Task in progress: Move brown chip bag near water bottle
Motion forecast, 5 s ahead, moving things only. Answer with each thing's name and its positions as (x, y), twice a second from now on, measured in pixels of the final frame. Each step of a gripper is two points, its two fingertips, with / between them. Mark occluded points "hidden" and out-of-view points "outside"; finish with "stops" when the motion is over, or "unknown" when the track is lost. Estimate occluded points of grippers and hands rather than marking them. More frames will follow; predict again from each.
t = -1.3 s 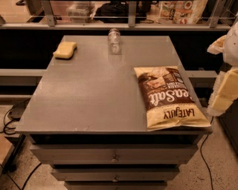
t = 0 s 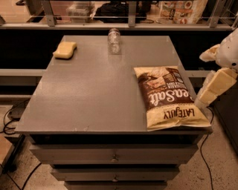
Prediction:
brown chip bag: (168, 98) (168, 98) (168, 98) (168, 97) (166, 90) (163, 80) (164, 74) (166, 69) (165, 63) (162, 52) (156, 46)
robot gripper: (197, 106)/(200, 57) (190, 108)/(199, 63) (183, 110)/(198, 69) (172, 110)/(183, 84) (170, 99)/(177, 83) (172, 82)/(175, 74) (173, 72)/(176, 67) (175, 66)/(178, 61) (172, 59)/(175, 56) (167, 48)/(169, 46) (158, 42)/(160, 40)

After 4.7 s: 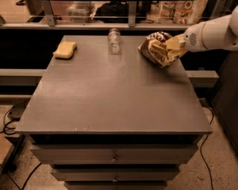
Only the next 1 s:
brown chip bag: (161, 49) (152, 47) (142, 47)
robot gripper: (165, 45)/(167, 43) (154, 41)/(156, 39) (141, 40)/(144, 37)

